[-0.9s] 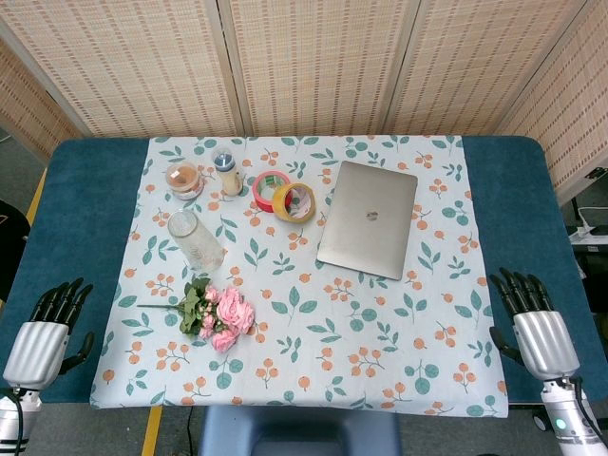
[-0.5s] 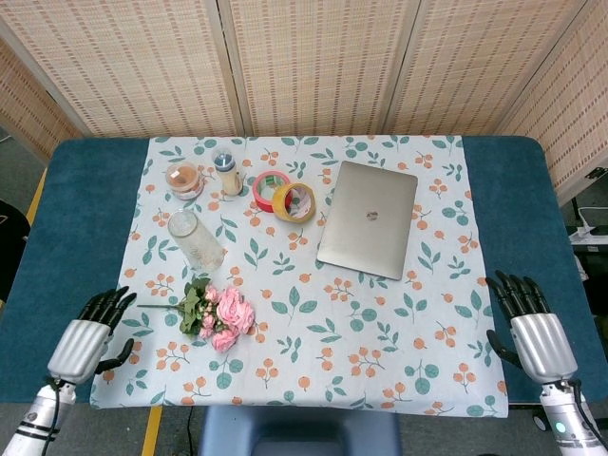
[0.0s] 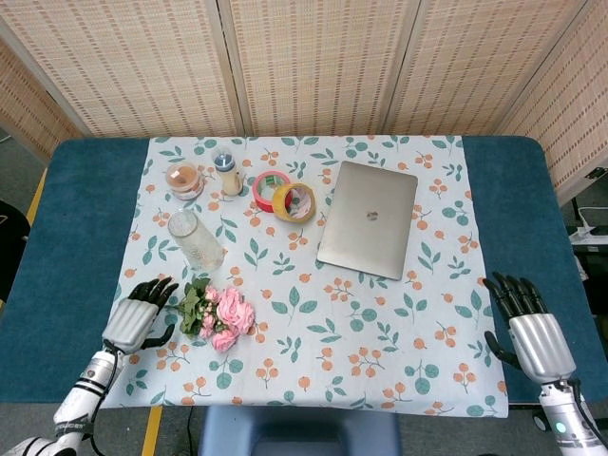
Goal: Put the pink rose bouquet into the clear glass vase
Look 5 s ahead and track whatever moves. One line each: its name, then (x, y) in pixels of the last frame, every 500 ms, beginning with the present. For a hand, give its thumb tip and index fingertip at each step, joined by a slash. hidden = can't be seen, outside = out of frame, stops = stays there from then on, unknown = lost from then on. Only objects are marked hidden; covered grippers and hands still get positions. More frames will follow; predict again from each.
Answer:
pink rose bouquet: (215, 314) (215, 314) (216, 316) (225, 325) (186, 296) (163, 235) (187, 155) (203, 154) (201, 162) (199, 181) (193, 202)
left hand: (173, 324)/(178, 284) (190, 332)/(203, 282) (200, 332)/(217, 287) (208, 332)/(224, 303) (180, 315)/(189, 260) (164, 266)/(159, 184) (190, 192)/(165, 106) (203, 185)/(181, 111) (201, 192)/(179, 125) (197, 213)/(184, 143) (189, 235)/(183, 161)

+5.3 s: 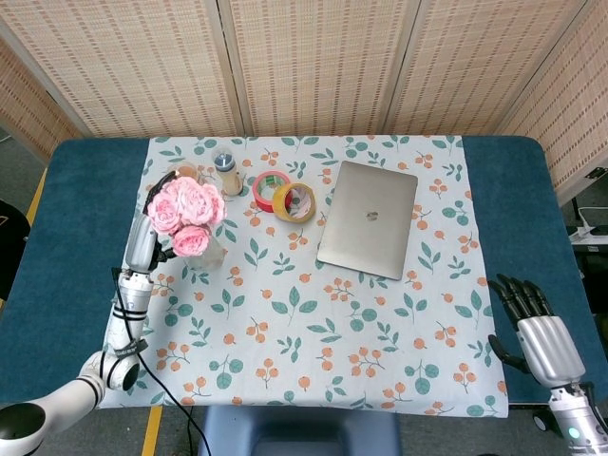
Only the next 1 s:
pink rose bouquet: (186, 216) (177, 211) (167, 220)
left hand: (181, 249)/(176, 172) (181, 248)/(156, 209) (116, 296)/(108, 250)

